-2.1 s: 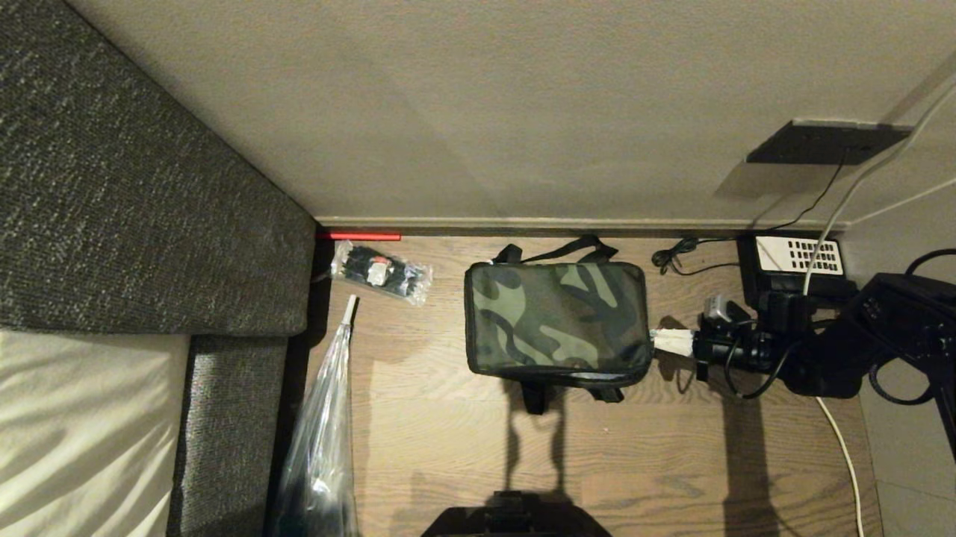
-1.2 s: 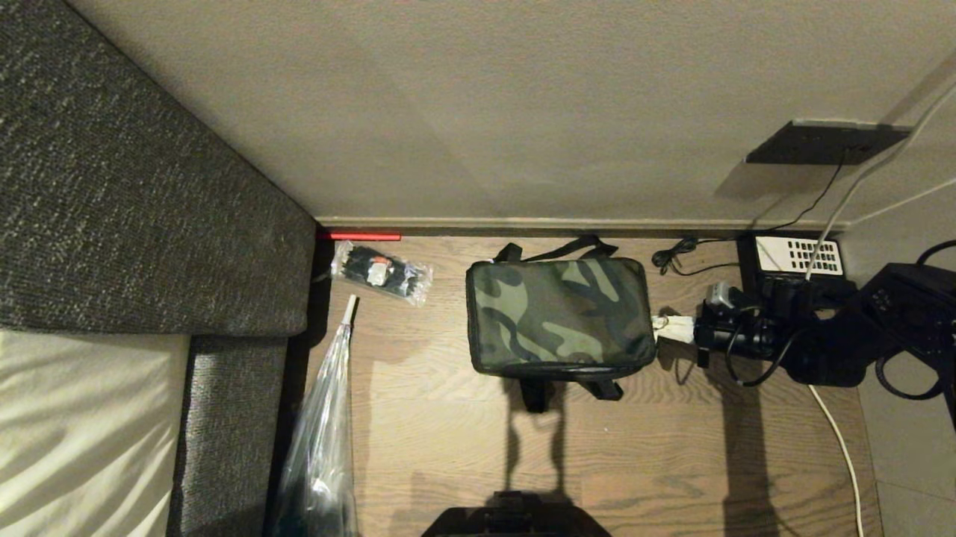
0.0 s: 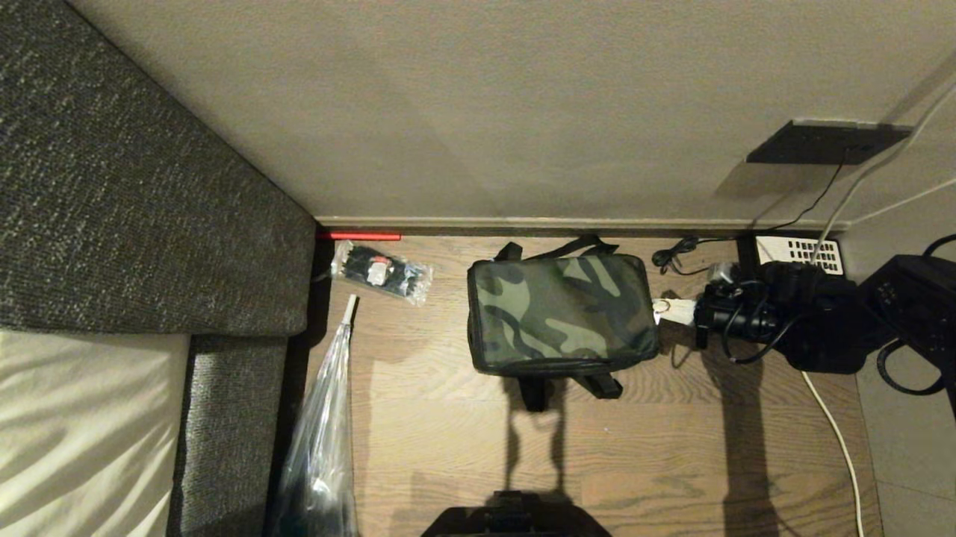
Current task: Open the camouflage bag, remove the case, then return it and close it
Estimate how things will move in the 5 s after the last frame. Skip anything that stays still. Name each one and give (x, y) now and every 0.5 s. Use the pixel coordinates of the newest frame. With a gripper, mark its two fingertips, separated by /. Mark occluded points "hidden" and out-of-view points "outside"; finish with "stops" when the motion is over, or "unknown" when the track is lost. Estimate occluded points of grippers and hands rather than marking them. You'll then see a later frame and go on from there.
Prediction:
robot's right gripper: (654, 307)/(655, 305) (653, 297)/(654, 295) (652, 292)/(653, 290) (655, 282)/(656, 281) (654, 276)/(655, 275) (651, 266)/(652, 265) (650, 262)/(651, 261) (650, 254)/(652, 253) (650, 259)/(652, 258) (649, 265)/(651, 264) (649, 266)/(651, 265)

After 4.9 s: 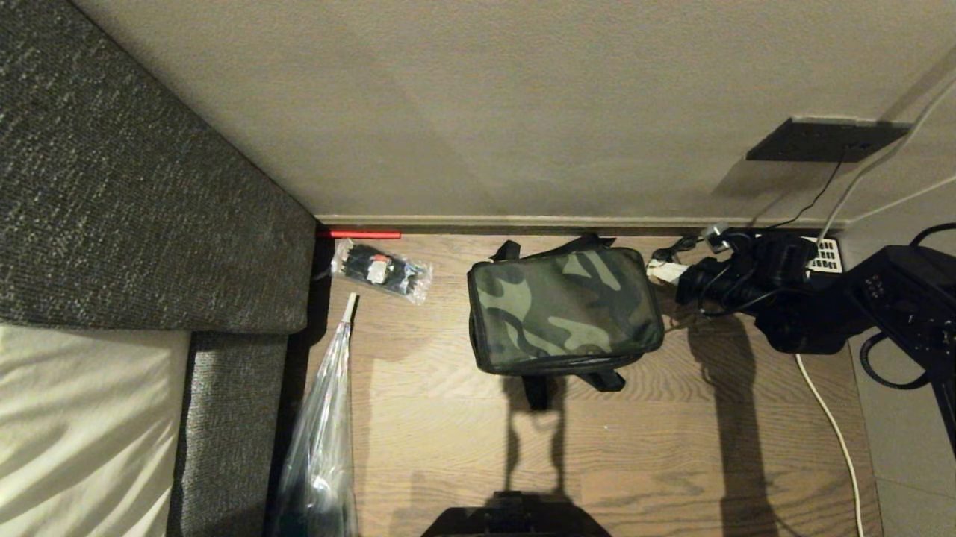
robot's right gripper: (650, 266)/(651, 265) (650, 272)/(651, 271) (650, 272)/(652, 270) (650, 268)/(652, 266) (647, 260)/(649, 259) (644, 257)/(645, 255) (644, 251)/(646, 250) (645, 244)/(647, 243) (643, 240)/(645, 239) (642, 253)/(644, 252) (636, 280)/(637, 279)

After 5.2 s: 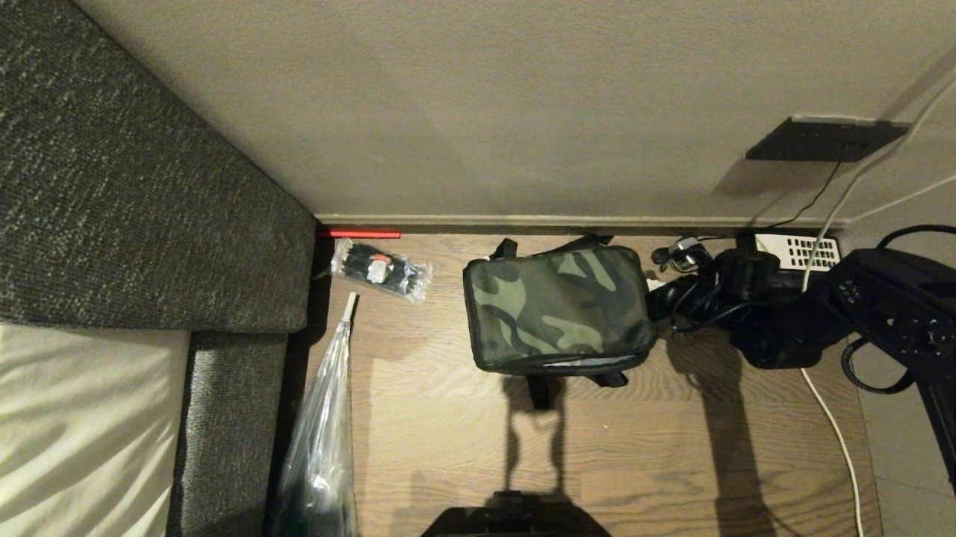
camouflage bag: (559, 312) (553, 313) (546, 315) (542, 316) (544, 314) (547, 311) (547, 312) (544, 313) stops
robot's right gripper: (631, 285)/(633, 284) (616, 296)/(618, 295) (608, 300)/(610, 299) (625, 286)/(627, 285) (628, 274)/(630, 273) (629, 255)/(631, 254) (628, 253)/(630, 252) (626, 262)/(628, 262) (625, 253)/(627, 253) (620, 249)/(622, 249) (622, 272)/(624, 271)

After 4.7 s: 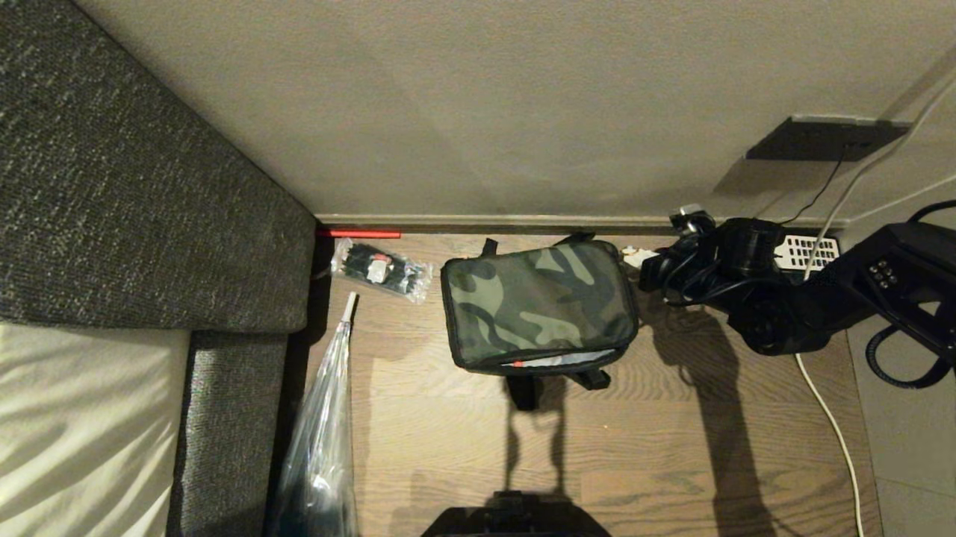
robot's right gripper: (621, 253)/(623, 252) (626, 280)/(629, 280) (629, 282)/(631, 281) (628, 270)/(630, 270) (625, 259)/(627, 259) (627, 268)/(630, 268) (629, 270)/(631, 269) (631, 265)/(633, 265) (628, 260)/(631, 260) stops

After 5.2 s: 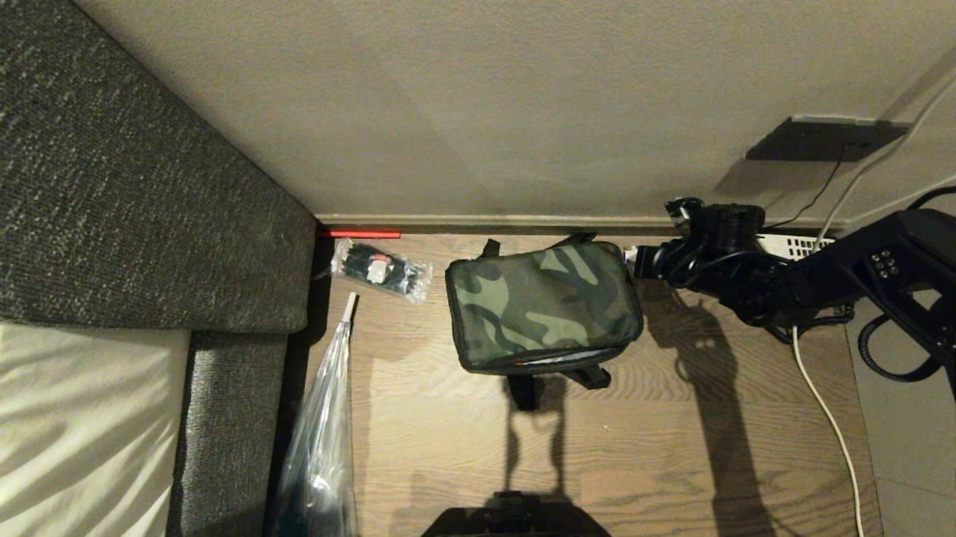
robot's right gripper: (625, 252)/(628, 252) (623, 248)/(625, 248) (622, 241)/(624, 241) (622, 234)/(624, 234) (621, 230)/(623, 230) (620, 233)/(623, 233) (612, 251)/(638, 250) (640, 290)/(677, 287) (638, 271)/(669, 290) (623, 266)/(649, 294) (608, 271)/(632, 305)

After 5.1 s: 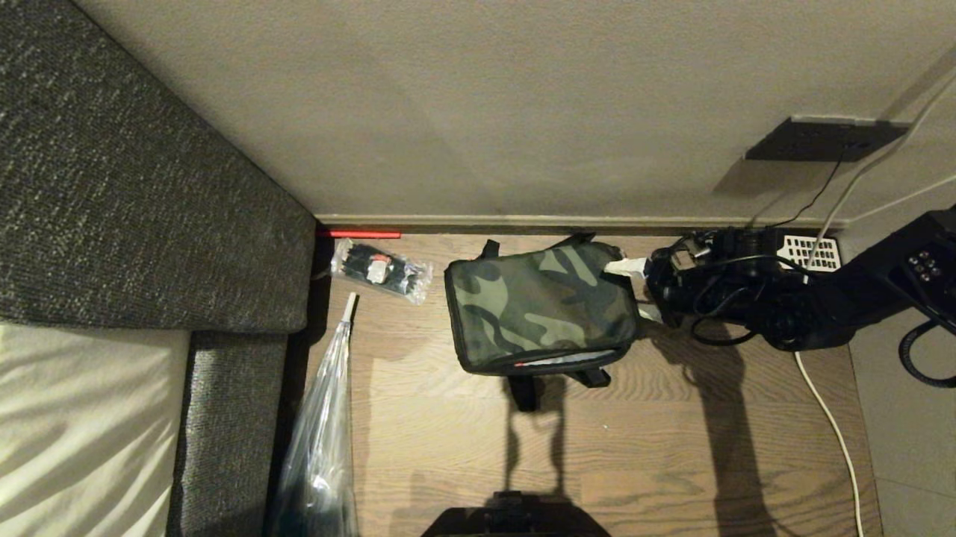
camouflage bag: (542, 309) (540, 308) (541, 306) (544, 304) (543, 295) (536, 271) stops
robot's right gripper: (604, 270)/(627, 306) (599, 264)/(619, 310) (604, 227)/(615, 283) (609, 192)/(617, 250) (613, 177)/(623, 232) (622, 159)/(629, 211) (624, 173)/(632, 223) (644, 232)/(662, 281) (740, 343)/(771, 359) (943, 476)/(945, 475) outside

